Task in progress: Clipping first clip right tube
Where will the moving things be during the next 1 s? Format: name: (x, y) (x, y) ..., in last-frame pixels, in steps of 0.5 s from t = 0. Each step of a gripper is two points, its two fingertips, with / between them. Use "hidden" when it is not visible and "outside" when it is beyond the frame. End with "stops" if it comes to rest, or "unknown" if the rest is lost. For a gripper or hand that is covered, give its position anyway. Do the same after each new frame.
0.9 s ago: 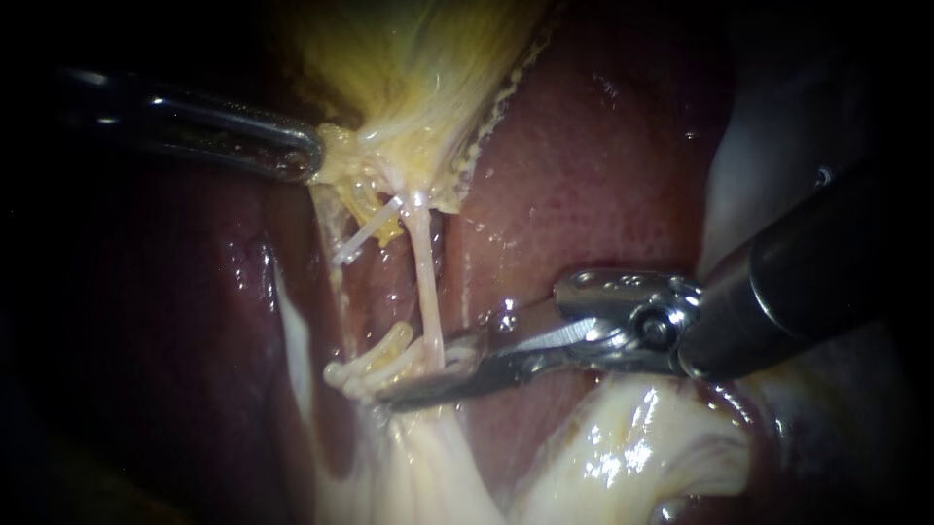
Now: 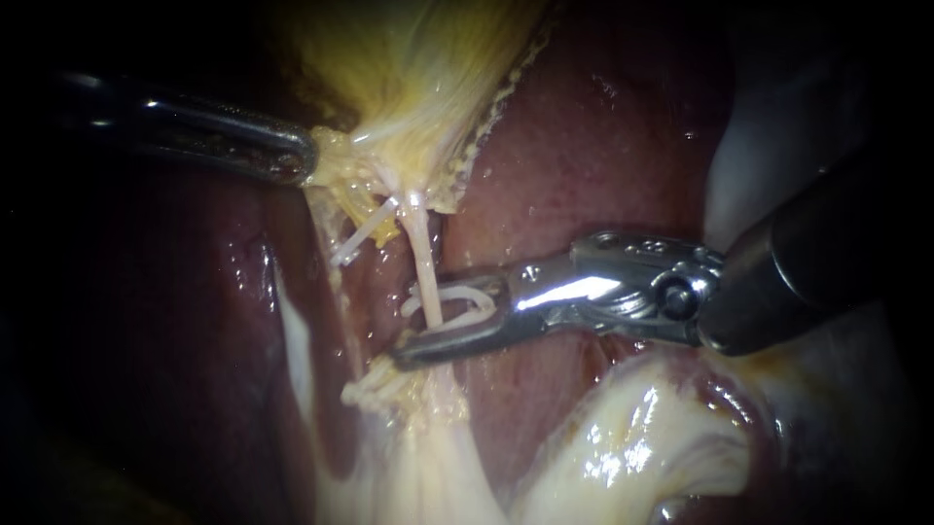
white surgical clip: (450, 311) (445, 349) (455, 381)
right gripper: (394, 357)/(412, 290) (394, 401)/(404, 331) (407, 439)/(406, 366)

